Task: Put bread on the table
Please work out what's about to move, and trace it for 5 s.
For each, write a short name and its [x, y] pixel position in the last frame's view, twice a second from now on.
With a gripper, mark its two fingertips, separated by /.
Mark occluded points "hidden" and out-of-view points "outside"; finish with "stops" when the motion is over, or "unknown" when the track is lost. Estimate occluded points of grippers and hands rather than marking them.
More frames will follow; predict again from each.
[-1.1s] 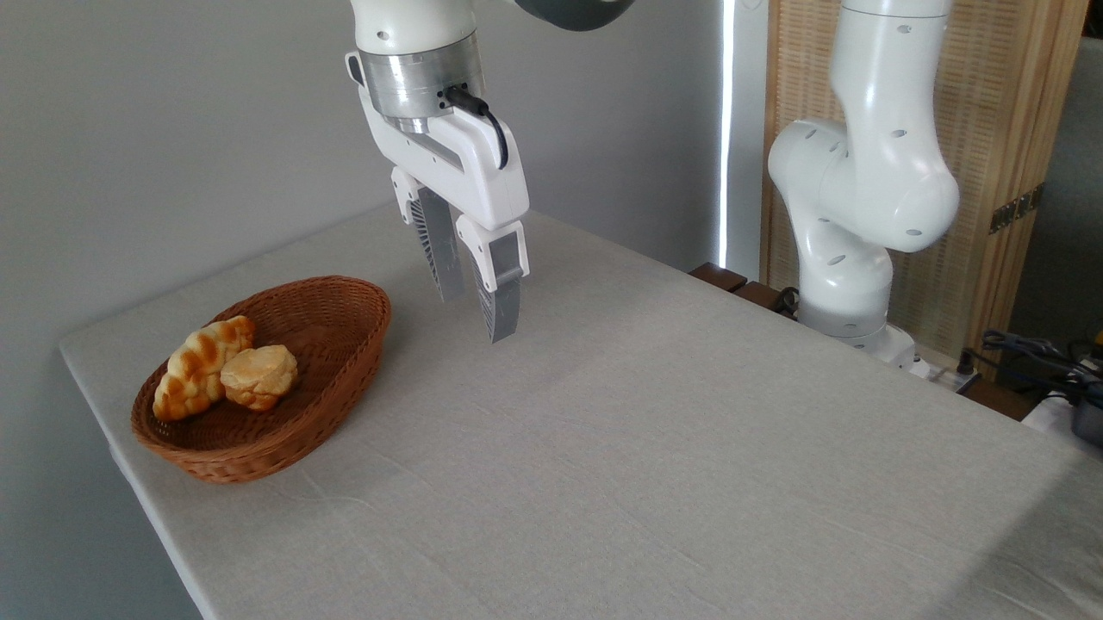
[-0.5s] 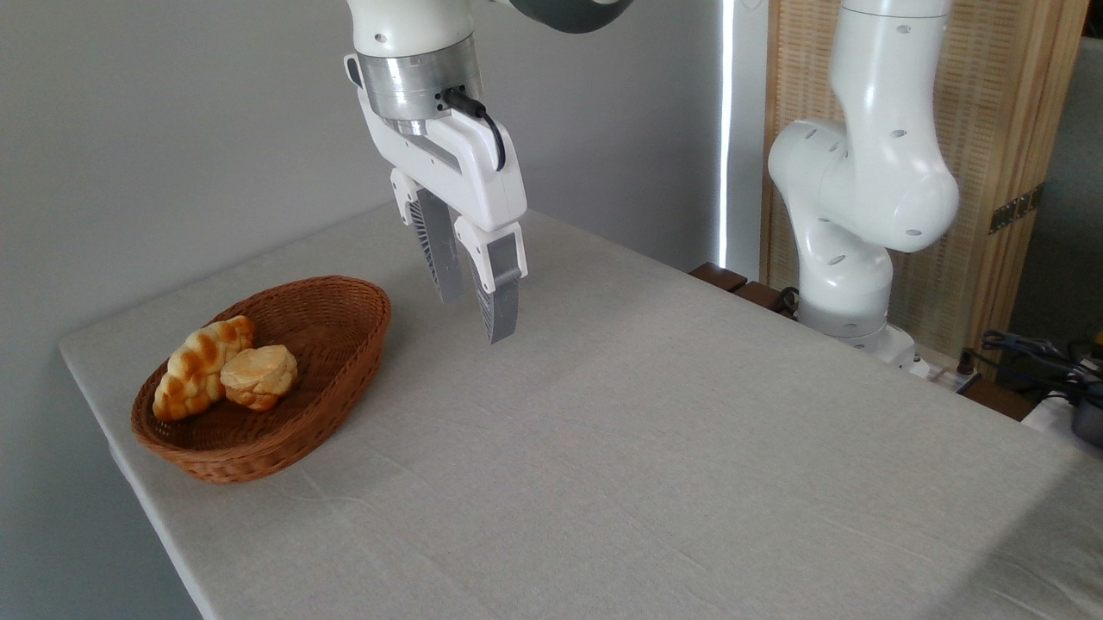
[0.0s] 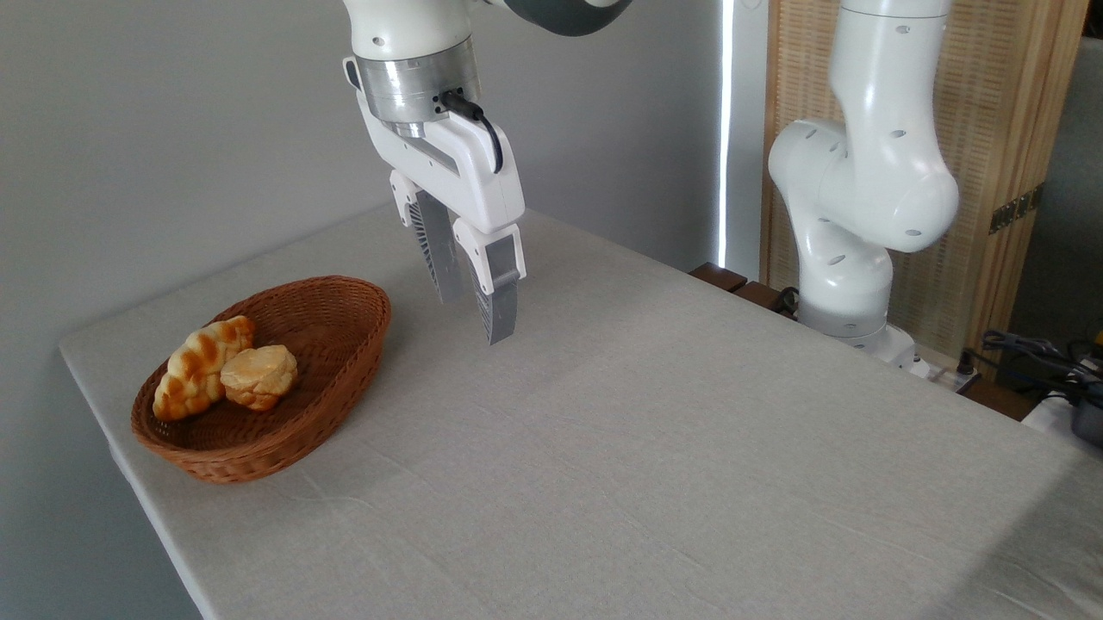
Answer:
round bread roll: [259, 375] [259, 375] [259, 375] [259, 375] [259, 375] [258, 376] [257, 377] [256, 378] [263, 360] [274, 334] [394, 357]
robot gripper: [448, 301]/[496, 343] [443, 299]/[491, 339] [436, 296]/[485, 336] [419, 293]/[468, 332] [310, 294]/[361, 333] [265, 324]/[304, 366] [258, 339]/[292, 377] [252, 354]/[279, 388] [256, 339]/[281, 368] [265, 311]/[289, 335] [376, 336]/[412, 357]

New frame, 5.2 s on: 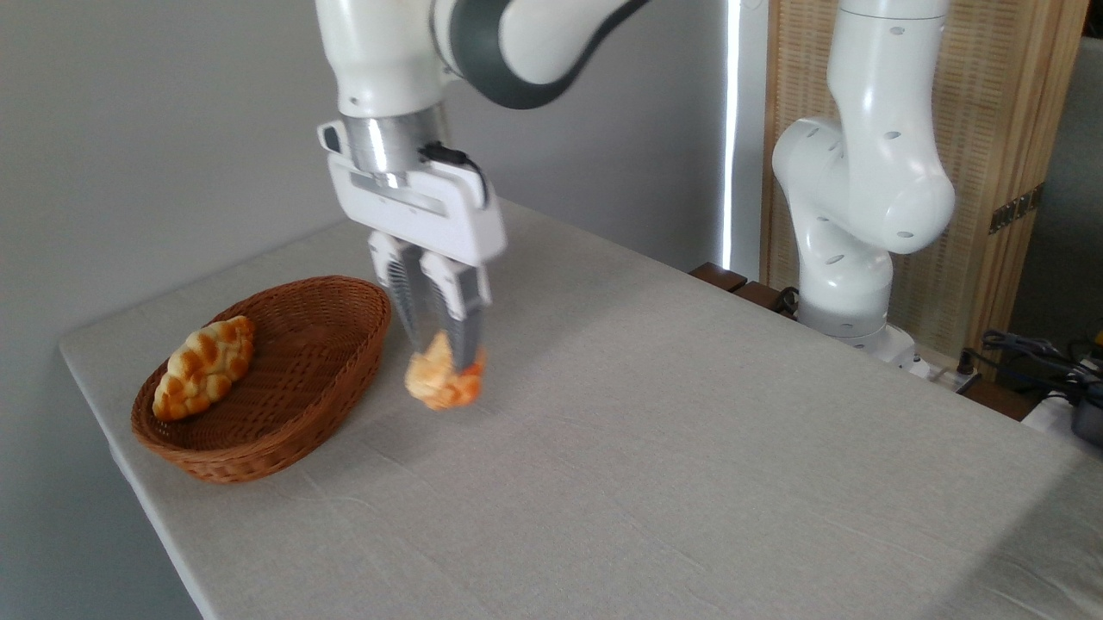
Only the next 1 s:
round bread roll: [445, 370] [494, 401] [521, 414]
robot gripper: [422, 350]/[464, 370] [467, 373]/[515, 396] [460, 370]/[515, 398]

